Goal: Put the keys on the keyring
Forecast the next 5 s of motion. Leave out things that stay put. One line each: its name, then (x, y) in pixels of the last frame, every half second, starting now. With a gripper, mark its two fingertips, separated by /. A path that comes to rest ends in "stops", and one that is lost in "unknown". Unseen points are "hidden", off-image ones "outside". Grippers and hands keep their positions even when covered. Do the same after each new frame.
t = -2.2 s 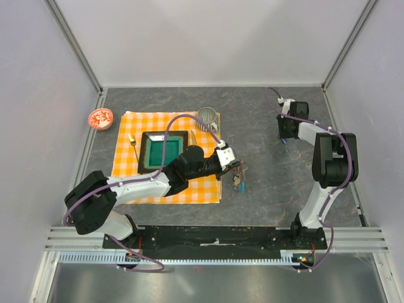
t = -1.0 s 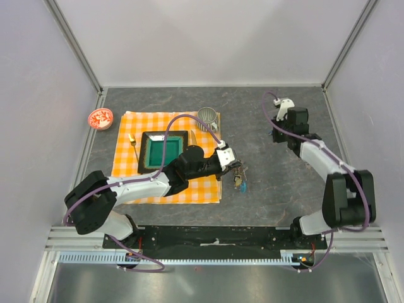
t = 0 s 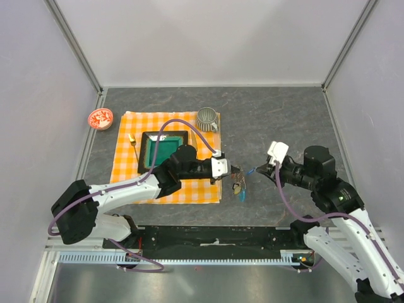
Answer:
key with blue tag: (252, 170) (250, 178) (249, 179) (248, 178) (246, 178) stops
robot's right gripper: (257, 169)/(257, 169) (256, 175)/(256, 175) (251, 175)/(251, 175) stops

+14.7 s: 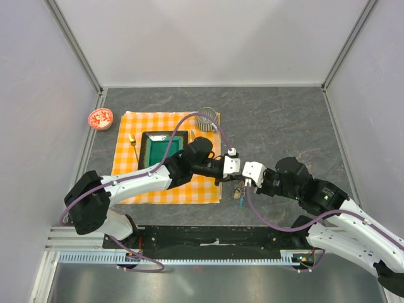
large metal keyring with blue handle: (241, 190) (241, 190) (241, 189) (239, 185) (244, 189) (249, 190) (245, 186) (240, 188) (234, 192) stops
key with blue tag: (244, 179) (244, 179) (244, 179) (244, 176) hidden hidden (249, 171) (250, 170) (248, 171) stops
robot's left gripper: (244, 180)/(244, 180) (244, 180)/(244, 180) (244, 179)/(244, 179) (244, 173)/(244, 173) (249, 187)/(249, 187) (251, 183)/(251, 183) (242, 175)/(242, 175) (230, 175)/(230, 175) (215, 183)/(215, 183) stops
robot's right gripper: (251, 180)/(251, 180) (250, 181)/(250, 181) (250, 180)/(250, 180) (249, 176)/(249, 176) (244, 165)/(244, 165) (247, 161)/(248, 160) (258, 158)/(260, 156) (255, 157)/(264, 152) (254, 162)/(260, 160) (251, 170)/(258, 168) (250, 167)/(252, 167)

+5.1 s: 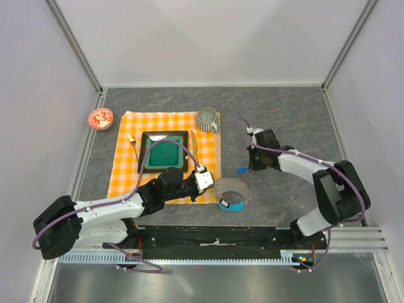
key with blue tag: (244, 170) (252, 169) (260, 168) (262, 165) (254, 158) (250, 155) (252, 154) (252, 155) (252, 157) (251, 155) (250, 152)
robot's right gripper: (251, 167)/(251, 167) (259, 163)/(259, 163) (267, 164)/(267, 164) (271, 161)/(271, 161) (260, 158)/(260, 158) (250, 157)/(254, 157) (248, 139)/(253, 138) (248, 153)/(251, 152) (249, 156)/(252, 155) stops

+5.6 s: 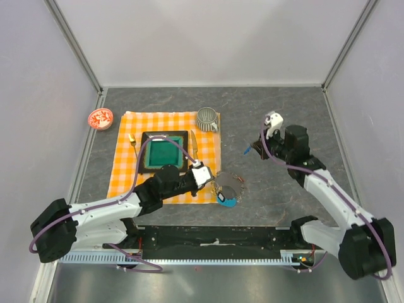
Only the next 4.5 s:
key with blue tag: (248, 149) (248, 156) (248, 163) (247, 171) (244, 181) (243, 182) (241, 183) stops
robot's left gripper: (214, 177)/(214, 177) (222, 167)/(222, 167) (227, 167)/(227, 167) (231, 175)/(231, 175) (234, 178)/(234, 178) (233, 182)/(233, 182) stops
robot's right gripper: (252, 144)/(252, 144) (254, 141)/(254, 141) (251, 155)/(251, 155) (249, 165)/(249, 165) (244, 181)/(244, 181) (244, 178)/(244, 178) (242, 180)/(242, 180) stops

